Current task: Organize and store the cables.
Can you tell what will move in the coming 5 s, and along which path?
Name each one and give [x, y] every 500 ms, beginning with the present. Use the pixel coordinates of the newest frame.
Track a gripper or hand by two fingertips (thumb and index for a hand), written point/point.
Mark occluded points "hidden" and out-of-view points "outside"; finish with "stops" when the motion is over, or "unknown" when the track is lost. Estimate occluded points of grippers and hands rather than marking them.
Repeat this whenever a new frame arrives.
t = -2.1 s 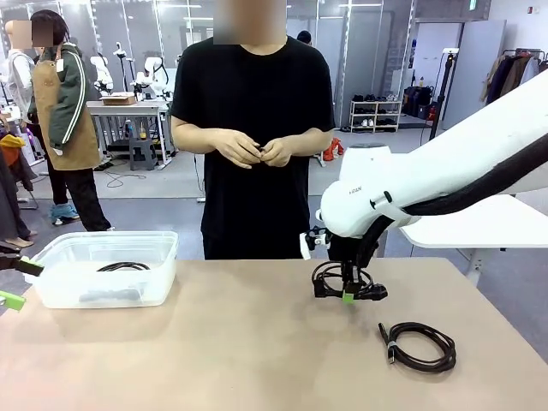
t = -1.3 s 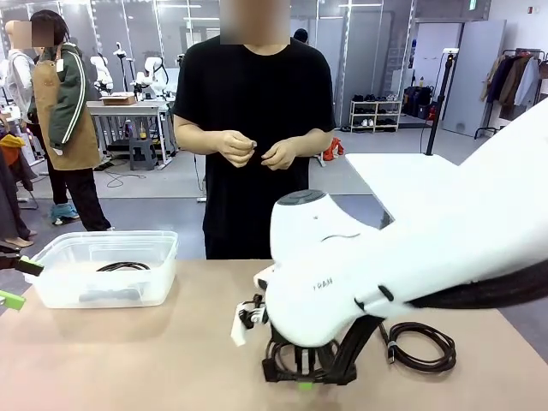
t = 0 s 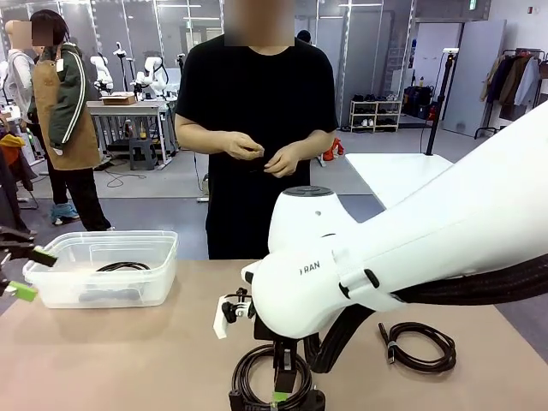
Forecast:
coiled black USB cable: [260, 165] [261, 167] [261, 167] [261, 166] [260, 165] [260, 163] [261, 159] [261, 156] stops
hand on the left: [261, 148]/[263, 152] [265, 153]/[269, 157] [264, 159]/[267, 164] [261, 161]/[265, 167] [260, 160]/[264, 165] [260, 158]/[264, 162] [261, 151]/[265, 156] [261, 148]/[264, 155] [261, 146]/[263, 154] [261, 142]/[263, 148] [261, 147]/[264, 152]
hand on the right: [265, 165]/[265, 170] [266, 166]/[265, 171] [267, 163]/[266, 170] [265, 160]/[264, 167] [263, 158]/[261, 164] [264, 156]/[261, 162] [266, 150]/[263, 155] stops
robot's left gripper: [33, 297]/[54, 263] [109, 289]/[132, 256] [154, 297]/[174, 267] [146, 344]/[164, 306] [179, 341]/[190, 305] [208, 352]/[214, 316] [209, 351]/[214, 315] [220, 367]/[219, 329] [253, 398]/[249, 353] outside/[272, 369] outside/[278, 378]
robot's right gripper: [278, 363]/[276, 402] [320, 337]/[320, 375] [427, 291]/[439, 324] [546, 302]/outside outside outside stops

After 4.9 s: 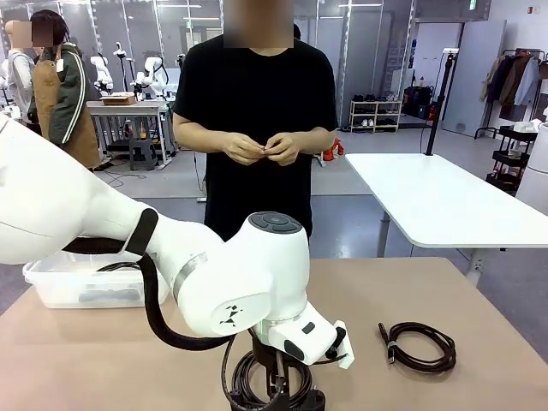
coiled black power cord: [275, 381] [275, 381] [275, 381] [278, 369] [261, 323] [255, 315] [245, 299] [160, 252] [109, 238] [114, 242] [116, 247]
coiled black USB cable: [262, 154] [260, 154] [259, 152] [258, 151] [258, 151] [258, 153] [262, 158] [273, 172] [283, 188] [302, 193] [303, 202]
hand on the left: [262, 147]/[265, 152] [259, 146]/[261, 150] [259, 143]/[261, 146] [256, 143]/[259, 146] [255, 144]/[258, 147] [256, 146]/[259, 151] [261, 154]/[263, 159] [272, 169]/[272, 177] [277, 185]/[278, 193] [294, 193]/[294, 205] [289, 203]/[287, 215]
hand on the right: [266, 147]/[265, 152] [264, 144]/[261, 149] [262, 140]/[261, 144] [259, 141]/[259, 148] [259, 143]/[259, 148] [260, 144]/[260, 149] [265, 151]/[265, 155] [277, 168]/[277, 175] [290, 186]/[283, 194] [313, 188]/[306, 184] [304, 195]/[302, 202]
robot's left gripper: outside/[277, 377] outside/[278, 401] [274, 408]/[274, 407] [279, 403]/[279, 394] [260, 352]/[261, 343] [253, 349]/[254, 340] [241, 327]/[242, 319] [154, 278]/[159, 272] [95, 260]/[100, 254] [103, 260]/[106, 255] [108, 261]/[111, 256]

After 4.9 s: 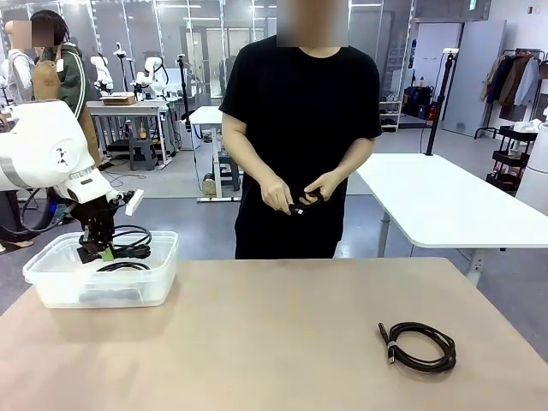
coiled black power cord: [116, 245] [117, 261] [119, 282] stops
coiled black USB cable: [304, 199] [305, 230] [310, 273] [301, 296] [299, 301] stops
hand on the left: [291, 202]/[289, 214] [268, 216]/[266, 228] [235, 238]/[234, 247] [213, 244]/[210, 251] [212, 253]/[207, 258] [212, 258]/[207, 264] [221, 259]/[215, 264] [245, 256]/[239, 257] [243, 251]/[238, 253] [215, 253]/[210, 257] [192, 257]/[187, 260]
hand on the right: [306, 190]/[301, 199] [303, 223]/[301, 223] [306, 261]/[297, 253] [299, 269]/[289, 269] [310, 243]/[307, 248] [318, 228]/[318, 235] [329, 234]/[330, 240] [352, 250]/[355, 254] [347, 255]/[352, 259] [312, 256]/[317, 259] [286, 256]/[291, 260]
robot's left gripper: [108, 259]/[110, 255] [99, 267]/[113, 245] [99, 263]/[112, 242] [98, 262]/[111, 240] [98, 262]/[112, 240] [98, 262]/[112, 240] [97, 258]/[110, 236] [63, 271]/[74, 247] [38, 302]/[51, 272] [26, 321]/[43, 286] [25, 318]/[42, 284]

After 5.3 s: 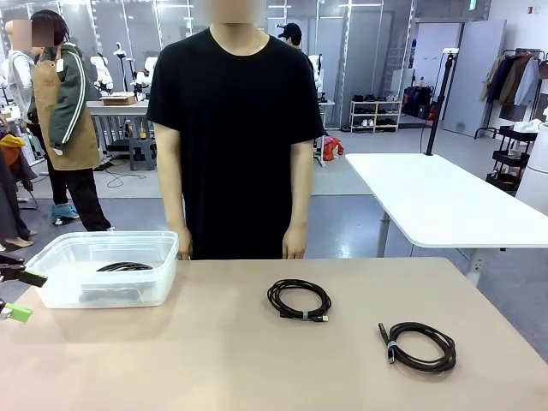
hand on the left: [188, 258]/[182, 261] [199, 258]/[193, 261] [206, 257]/[201, 261] stops
hand on the right: [284, 257]/[289, 260] [294, 257]/[300, 260] [301, 256]/[307, 259] stops
robot's left gripper: [25, 318]/[42, 284] [25, 318]/[42, 284] [17, 312]/[32, 278] [98, 289]/[113, 257] [196, 263]/[199, 230] [279, 282]/[273, 246] [298, 316]/[297, 284] [304, 325]/[304, 294] stops

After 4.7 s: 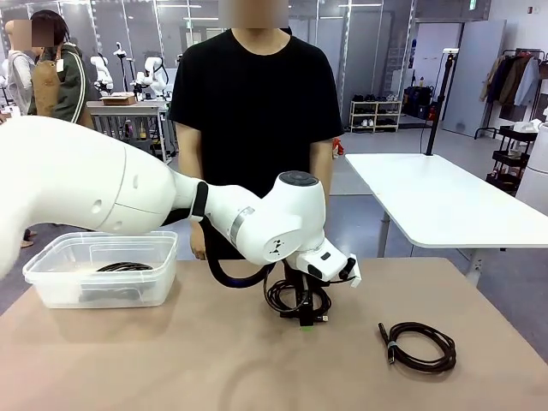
coiled black USB cable: [299, 301] [299, 301] [299, 299] [296, 295] [294, 274] [281, 275] [283, 273] [228, 245] [174, 217] [147, 225] [128, 242]
robot's left gripper: [306, 328]/[304, 297] [306, 323]/[303, 300] [303, 314]/[302, 311] [303, 316]/[302, 311] [299, 289]/[299, 284] [284, 288]/[284, 283] [285, 286]/[285, 281] [265, 266]/[266, 261] [177, 226]/[180, 222] [101, 232]/[104, 228] [109, 255]/[111, 251]

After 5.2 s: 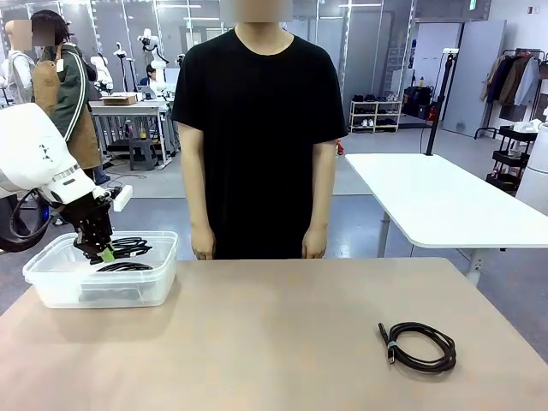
coiled black USB cable: [120, 249] [122, 259] [124, 269] stops
robot's left gripper: [107, 262]/[112, 254] [104, 265]/[114, 251] [97, 267]/[113, 246] [97, 268]/[113, 247] [97, 268]/[113, 247] [97, 267]/[114, 246] [69, 283]/[91, 258] [19, 320]/[45, 289] [17, 333]/[39, 302] stops
robot's right gripper: outside outside outside outside outside outside outside [479, 297]/[473, 304] [435, 316]/[406, 323] [422, 314]/[388, 325] [410, 333]/[377, 344]

